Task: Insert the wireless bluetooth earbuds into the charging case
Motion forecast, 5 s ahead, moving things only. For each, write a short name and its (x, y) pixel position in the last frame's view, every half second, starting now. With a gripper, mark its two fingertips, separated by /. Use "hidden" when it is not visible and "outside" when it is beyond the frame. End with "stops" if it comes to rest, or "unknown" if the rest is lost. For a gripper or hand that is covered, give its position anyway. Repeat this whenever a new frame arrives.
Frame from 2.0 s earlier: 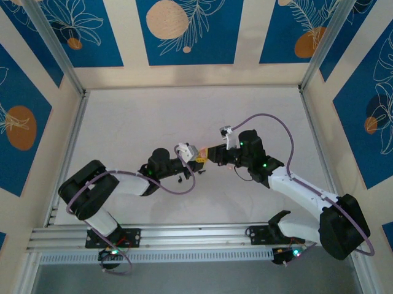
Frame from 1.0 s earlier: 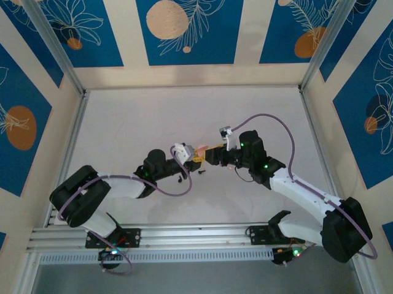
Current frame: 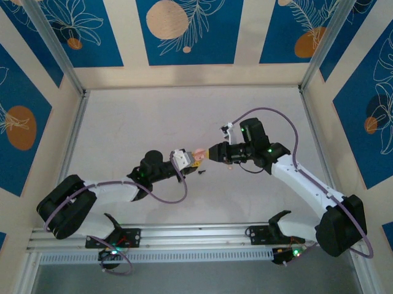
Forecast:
pink charging case: (199, 154) (199, 154) (199, 155) (198, 155) (198, 155) (197, 156) (196, 156) (196, 156) (195, 157) (193, 160) (193, 160)
pink earbud: (201, 156) (201, 156) (201, 157) (200, 157) (199, 157) (199, 157) (198, 157) (197, 157) (197, 159) (195, 162) (195, 162)
robot's left gripper: (199, 158)/(200, 161) (199, 157)/(200, 161) (198, 157)/(200, 161) (198, 159)/(199, 162) (197, 159)/(199, 162) (197, 159)/(198, 162) (197, 159)/(198, 162) (197, 159)/(198, 162) (196, 158)/(198, 162) (192, 163)/(193, 166) (191, 162)/(193, 165)
robot's right gripper: (206, 155)/(209, 156) (204, 155)/(207, 156) (204, 155)/(205, 156) (202, 156)/(203, 156) (201, 155)/(203, 156) (200, 155)/(202, 155) (198, 157)/(200, 157) (197, 156)/(200, 157) (206, 152)/(209, 153) (225, 165)/(230, 166) (223, 170)/(230, 172)

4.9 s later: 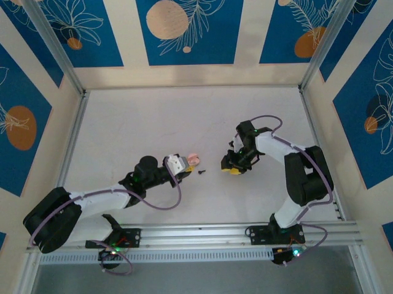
robot's right gripper: (223, 170)/(230, 172) (224, 170)/(231, 172) (223, 159)/(230, 161) (225, 160)/(233, 161) (222, 161)/(230, 162) (219, 156)/(226, 157) (221, 157)/(229, 157) (221, 161)/(228, 160) (223, 161)/(227, 161) (224, 158)/(227, 158) (215, 151)/(218, 150)

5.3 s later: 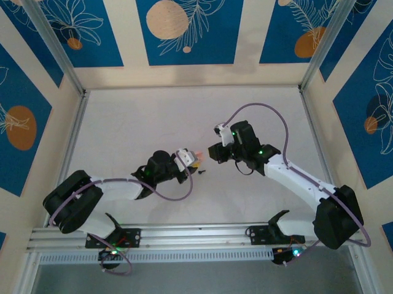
robot's right gripper: (209, 150)/(212, 149) (202, 149)/(205, 148) (201, 151)/(203, 149) (199, 151)/(202, 149) (198, 154)/(202, 151) (201, 152)/(207, 146) (204, 146)/(209, 142) (202, 152)/(206, 148) (201, 153)/(204, 150) stops

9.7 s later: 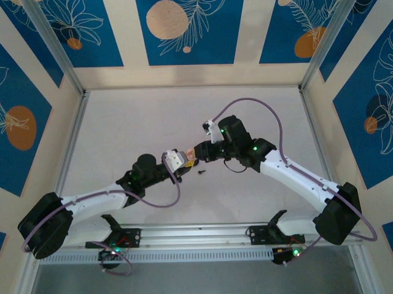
robot's right gripper: (194, 152)/(196, 152) (194, 152)/(197, 151) (195, 149)/(198, 148) (195, 150)/(198, 150) (196, 151)/(198, 152) (195, 150)/(200, 152) (202, 148)/(207, 147) (205, 155)/(207, 149) (204, 157)/(205, 151) (203, 158)/(203, 153) (200, 158)/(200, 155)

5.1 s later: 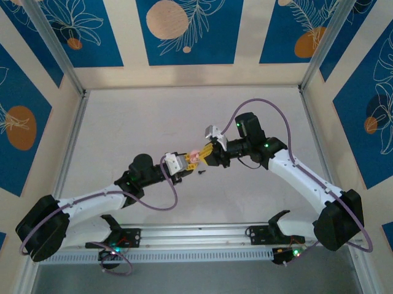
robot's left gripper: (195, 159)/(197, 163) (194, 159)/(196, 163) (192, 156)/(194, 160) (190, 153)/(192, 156) (190, 152)/(192, 155) (190, 152)/(192, 156) (191, 154)/(193, 158) stops
robot's right gripper: (200, 158)/(200, 155) (198, 159)/(199, 156) (197, 157)/(198, 156) (196, 158)/(198, 157) (196, 159)/(200, 157) (195, 157)/(202, 154) (200, 149)/(206, 146) (196, 153)/(201, 151) (195, 154)/(199, 153) (195, 153)/(197, 153) (196, 152)/(200, 152)

